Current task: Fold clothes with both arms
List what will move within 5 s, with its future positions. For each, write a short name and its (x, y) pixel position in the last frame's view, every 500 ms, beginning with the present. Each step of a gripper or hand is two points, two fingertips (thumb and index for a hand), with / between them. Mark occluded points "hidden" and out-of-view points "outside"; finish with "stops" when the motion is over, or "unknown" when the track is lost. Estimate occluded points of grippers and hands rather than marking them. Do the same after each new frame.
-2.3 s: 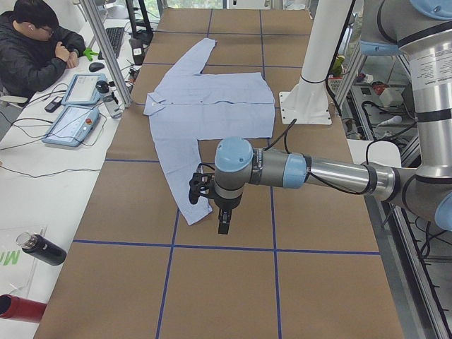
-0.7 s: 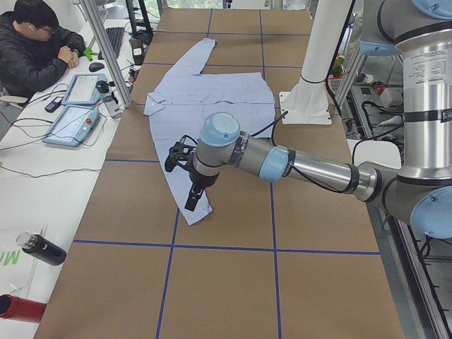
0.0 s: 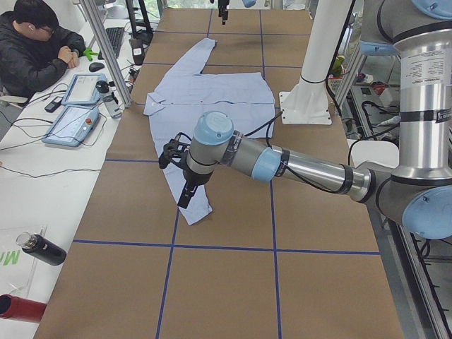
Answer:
robot's right gripper: (223, 25)/(220, 18) (219, 35)/(215, 28) (217, 39)/(212, 33) (217, 41)/(212, 35) (214, 42)/(210, 35) (215, 42)/(211, 36) (215, 42)/(212, 36) (216, 42)/(213, 36) (215, 42)/(213, 37) stops

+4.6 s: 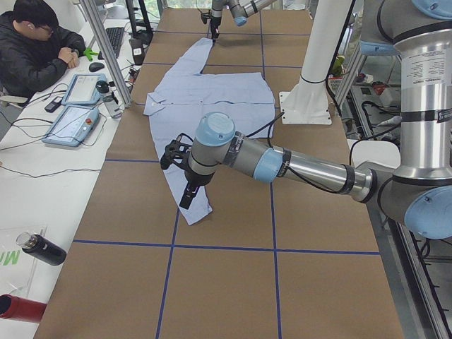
robot's right gripper: (214, 42)/(213, 39) (213, 39)/(213, 39) (207, 32)/(207, 32) (197, 28)/(197, 28) (191, 40)/(191, 40) (186, 51)/(186, 51) (189, 68)/(189, 68) (188, 87)/(189, 79) (185, 89)/(186, 78) (183, 95)/(185, 86) (187, 103)/(190, 96)

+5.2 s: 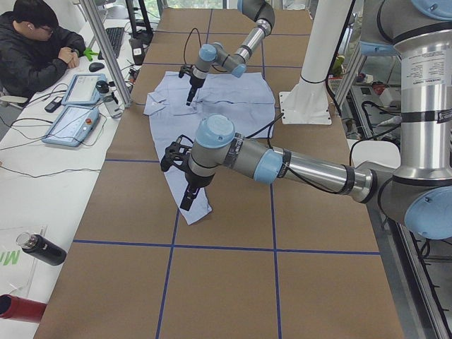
robot's right gripper: (188, 105)/(191, 97) (187, 109)/(190, 103) (185, 112)/(188, 107) (184, 115)/(186, 111) (181, 114)/(185, 109) (179, 108)/(181, 102) (181, 106)/(183, 100) (187, 107)/(189, 102) (188, 108)/(190, 105) (188, 108)/(188, 107) (189, 112)/(189, 111)

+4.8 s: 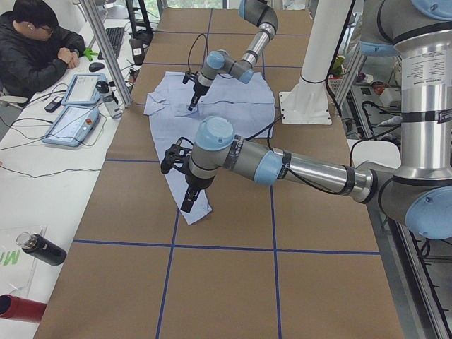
robot's left gripper: (186, 209)/(197, 186) (187, 210)/(197, 187) (187, 210)/(197, 187) (186, 209)/(196, 186) (182, 201)/(194, 179) (180, 202)/(191, 181) (181, 209)/(191, 188) (188, 212)/(193, 191) (195, 214)/(198, 193) (201, 216)/(203, 195) (204, 217)/(205, 197)
robot's right gripper: (189, 110)/(190, 110) (188, 115)/(189, 113) (188, 116)/(189, 113) (184, 111)/(185, 106) (184, 82)/(187, 73) (196, 41)/(194, 33) (210, 14)/(206, 7) (220, 8)/(215, 2) stops

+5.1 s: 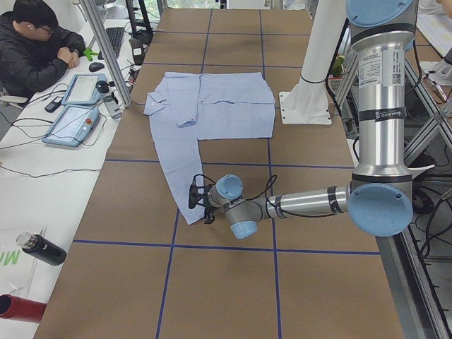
light blue long-sleeved shirt: (201, 123) (201, 123) (201, 123) (201, 123) (201, 123) (202, 120) (203, 116) (206, 111) (207, 109) (209, 108) (210, 106)
human hand on the left: (66, 48)/(71, 55) (67, 48)/(72, 55) (67, 49)/(72, 55) (67, 49)/(72, 55) (68, 49)/(73, 55) (69, 47)/(74, 54) (71, 45)/(75, 54) (75, 50)/(81, 55) (77, 54)/(82, 59) (78, 59)/(83, 64) (80, 64)/(85, 68)
robot's left gripper: (204, 217)/(205, 197) (207, 217)/(208, 198) (207, 215)/(208, 202) (208, 213)/(209, 205) (209, 208)/(209, 208) (209, 191)/(209, 190) (197, 156)/(197, 156) (190, 110)/(190, 110) (193, 83)/(193, 82) (189, 70)/(189, 70) (193, 69)/(193, 69)

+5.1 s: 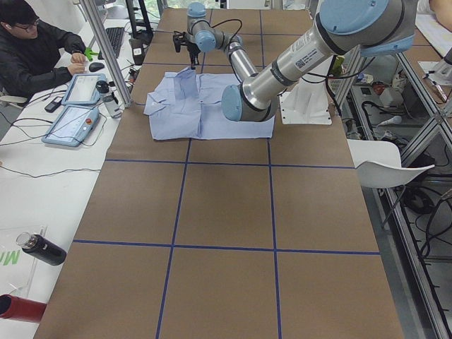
human hand on the right: (73, 61)/(79, 63) (77, 58)/(83, 59) (80, 55)/(86, 56) (83, 52)/(90, 52) (83, 52)/(90, 52) (83, 51)/(90, 51) (83, 51)/(89, 52) (77, 53)/(83, 55) (72, 55)/(77, 57) stops
robot's left gripper: (193, 69)/(193, 69) (197, 69)/(194, 61) (202, 67)/(199, 54) (215, 84)/(214, 70) (232, 101)/(232, 86) (245, 119)/(245, 104) (253, 133)/(252, 118) (257, 135)/(254, 122) (259, 135)/(258, 126) (263, 137)/(262, 128) (265, 138)/(263, 130)
robot's right gripper: (221, 8)/(217, 2) (221, 8)/(217, 2) (219, 9)/(216, 3) (219, 24)/(218, 19) (232, 40)/(232, 34) (243, 51)/(244, 45) (245, 54)/(246, 47) stops

